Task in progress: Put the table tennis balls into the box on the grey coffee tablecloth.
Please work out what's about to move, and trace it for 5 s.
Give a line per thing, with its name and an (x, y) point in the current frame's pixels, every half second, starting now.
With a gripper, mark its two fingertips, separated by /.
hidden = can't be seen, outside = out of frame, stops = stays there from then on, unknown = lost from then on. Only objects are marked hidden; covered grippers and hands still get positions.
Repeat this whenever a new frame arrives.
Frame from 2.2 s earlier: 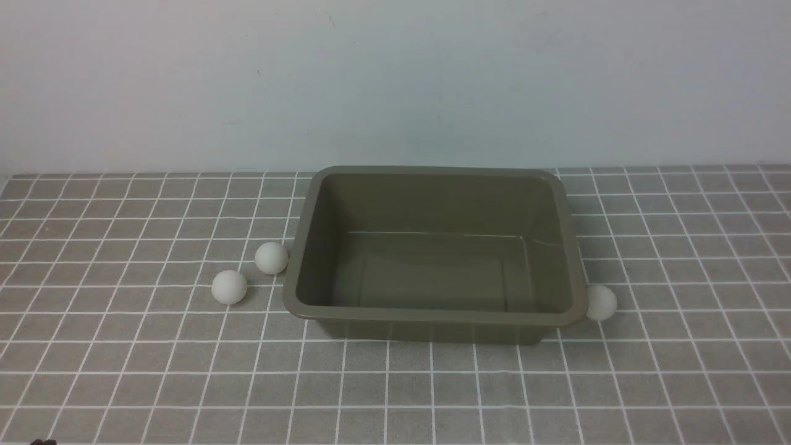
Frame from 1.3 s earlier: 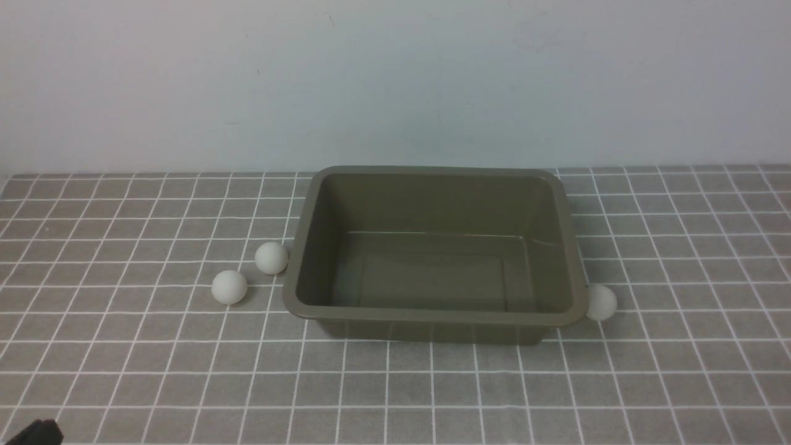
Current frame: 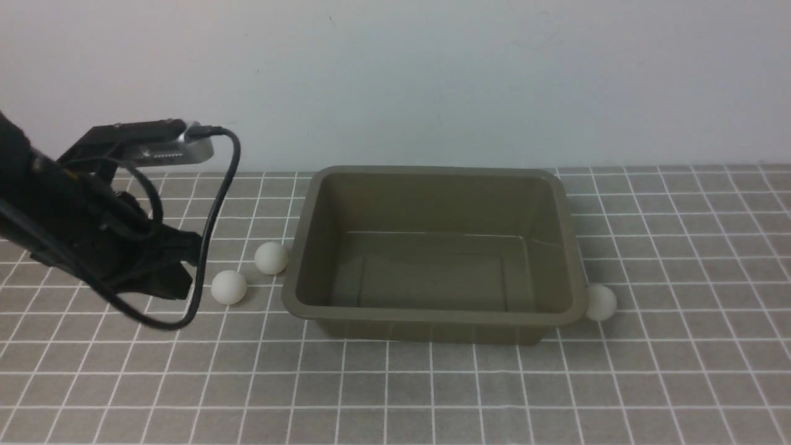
white table tennis ball: (230, 287) (226, 287) (238, 253) (289, 231) (352, 302) (354, 310) (365, 314) (359, 314) (345, 313) (344, 313) (352, 313)
white table tennis ball: (272, 257) (272, 257) (272, 257) (272, 257) (272, 257) (272, 257) (270, 258) (301, 258) (344, 256) (357, 266) (351, 282)
white table tennis ball: (599, 302) (599, 302) (599, 302) (599, 302) (599, 302) (615, 297) (577, 229) hidden hidden hidden (453, 297)
robot's left gripper: (180, 291)/(180, 291) (198, 265)/(235, 268) (205, 279)/(233, 281) (324, 225)/(352, 234) (231, 166)/(243, 169) (217, 213)/(235, 215) (236, 257)/(277, 263) (252, 266)/(278, 270) (235, 133)/(266, 137) (391, 218)/(431, 233) (378, 74)/(379, 74)
robot's right gripper: outside outside outside (759, 248)/(763, 248) (615, 262)/(659, 265) (593, 303)/(623, 304) (587, 203)/(621, 203) (509, 172)/(564, 162) (667, 52)/(682, 47) outside outside

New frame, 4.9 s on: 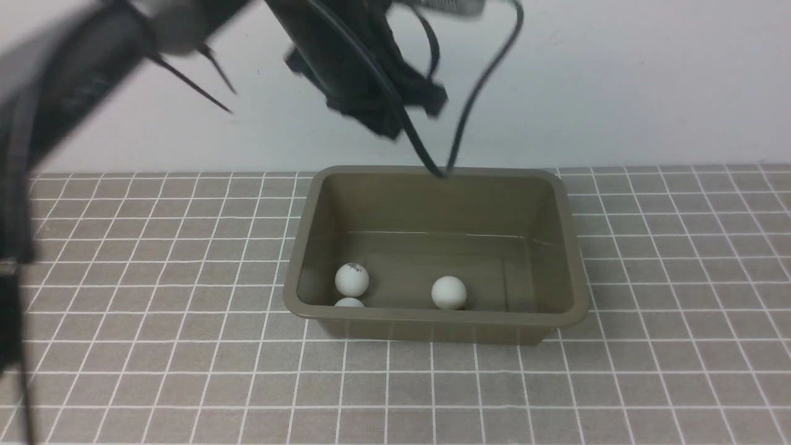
white table tennis ball: (350, 313) (363, 314) (387, 311) (402, 310) (403, 310) (396, 309) stops
white table tennis ball: (449, 293) (468, 311) (471, 313) (465, 314) stops
robot's left gripper: (391, 122)/(396, 124) (245, 164)/(245, 164) (155, 329)/(155, 329) (58, 329)/(58, 329) (12, 427)/(12, 427) outside stops

